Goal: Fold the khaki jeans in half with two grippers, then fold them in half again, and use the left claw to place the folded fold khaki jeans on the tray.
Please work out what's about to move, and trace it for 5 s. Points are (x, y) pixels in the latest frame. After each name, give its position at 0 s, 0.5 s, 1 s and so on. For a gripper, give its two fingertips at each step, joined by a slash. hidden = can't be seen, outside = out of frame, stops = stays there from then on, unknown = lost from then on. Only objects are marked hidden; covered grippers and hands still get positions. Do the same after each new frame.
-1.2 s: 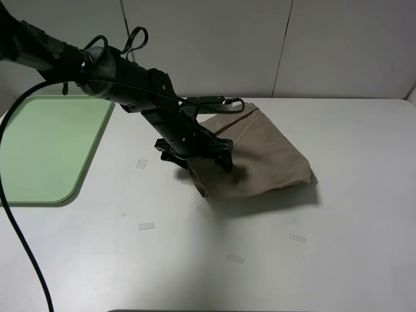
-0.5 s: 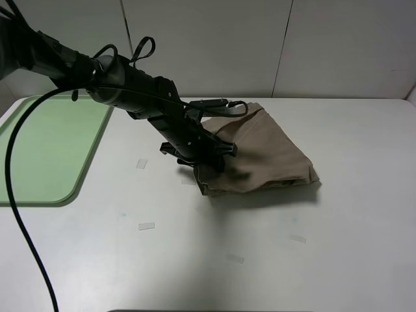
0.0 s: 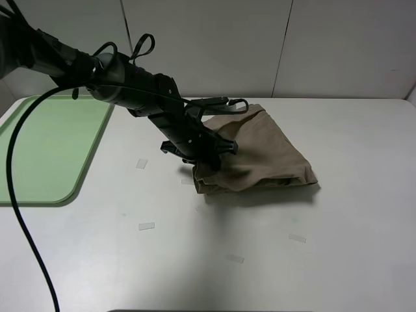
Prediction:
folded khaki jeans: (251, 153) (230, 152) (183, 139) (127, 126) (86, 120) (52, 112) (37, 122) (33, 134) (31, 139) stops
black robot gripper: (216, 170)/(212, 172) (196, 158)/(192, 160) (152, 138)/(148, 140) (100, 119)/(96, 121) (58, 116)/(54, 118) (22, 111)/(18, 114) (5, 126)/(2, 129) (2, 140)/(0, 146) (5, 140)/(0, 152) (8, 141)/(0, 155) outside

